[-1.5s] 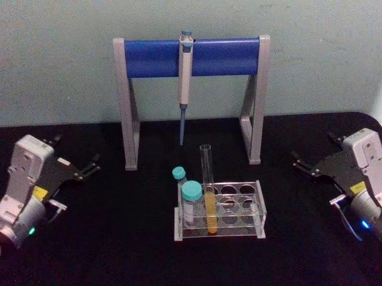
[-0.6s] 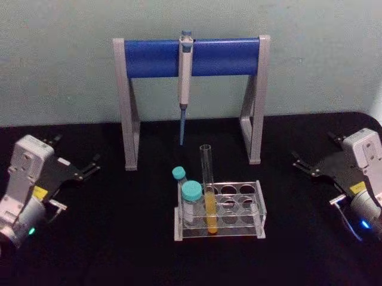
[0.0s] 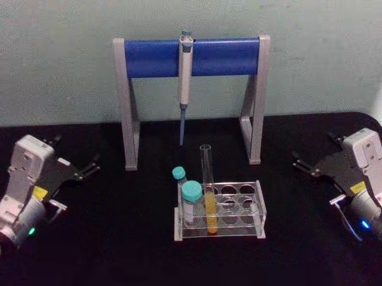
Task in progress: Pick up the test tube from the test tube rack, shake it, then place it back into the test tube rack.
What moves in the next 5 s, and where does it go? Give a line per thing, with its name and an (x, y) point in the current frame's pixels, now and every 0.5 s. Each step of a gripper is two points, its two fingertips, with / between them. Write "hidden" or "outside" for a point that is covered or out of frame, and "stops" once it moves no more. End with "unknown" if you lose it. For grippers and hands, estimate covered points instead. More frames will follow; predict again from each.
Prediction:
robot's right gripper: (296, 153)/(330, 134) (296, 153)/(330, 134) (296, 153)/(330, 134) (285, 157)/(318, 137) (259, 182)/(283, 157) (230, 196)/(247, 170) (208, 184)/(226, 161) (202, 180)/(220, 158) (198, 181)/(215, 158) (199, 179)/(215, 159) (203, 174)/(211, 163)

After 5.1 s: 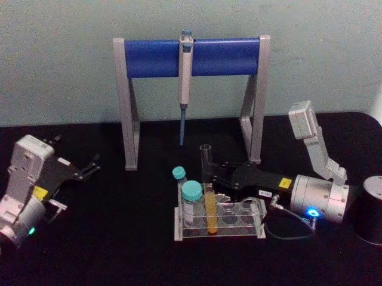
glass test tube with orange liquid: (209, 189) (210, 179) (212, 168) (216, 154) (229, 121) (247, 120) (227, 127) (215, 114) (225, 114) (236, 125) (224, 120)
robot's right gripper: (204, 173)/(210, 165) (206, 171)/(210, 166) (206, 164)/(211, 158) (215, 140)/(220, 133) (232, 101)/(239, 95) (250, 102)/(257, 96) (222, 119)/(228, 112) (216, 96)/(222, 90) (227, 91)/(234, 86) (252, 106)/(258, 100) (215, 107)/(222, 101)

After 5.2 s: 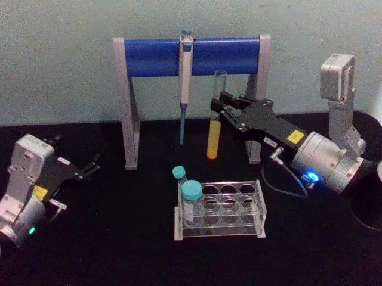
glass test tube with orange liquid: (216, 115) (231, 113) (244, 116) (229, 130) (214, 121) (225, 112) (225, 118) (223, 142) (221, 157) (218, 172) (215, 181)
robot's right gripper: (217, 100)/(223, 95) (222, 96)/(229, 91) (251, 97)/(259, 93) (225, 120)/(231, 114) (212, 99)/(219, 95) (226, 95)/(233, 90) (226, 97)/(232, 92) (224, 126)/(230, 120) (218, 152)/(225, 146) (219, 157)/(225, 151) (215, 167)/(220, 160)

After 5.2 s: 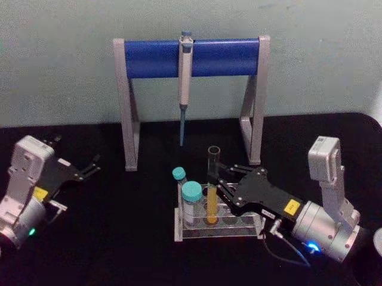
glass test tube with orange liquid: (213, 185) (212, 191) (212, 193) (211, 194) (209, 192) (207, 190) stops
robot's right gripper: (212, 171)/(218, 165) (210, 178)/(216, 171) (211, 181)/(216, 175) (211, 181)/(217, 175) (204, 187)/(221, 169) (201, 192)/(226, 165) (210, 165)/(238, 136) (284, 122)/(323, 108) (279, 161)/(316, 149) (273, 173)/(308, 161) (273, 172)/(309, 160)

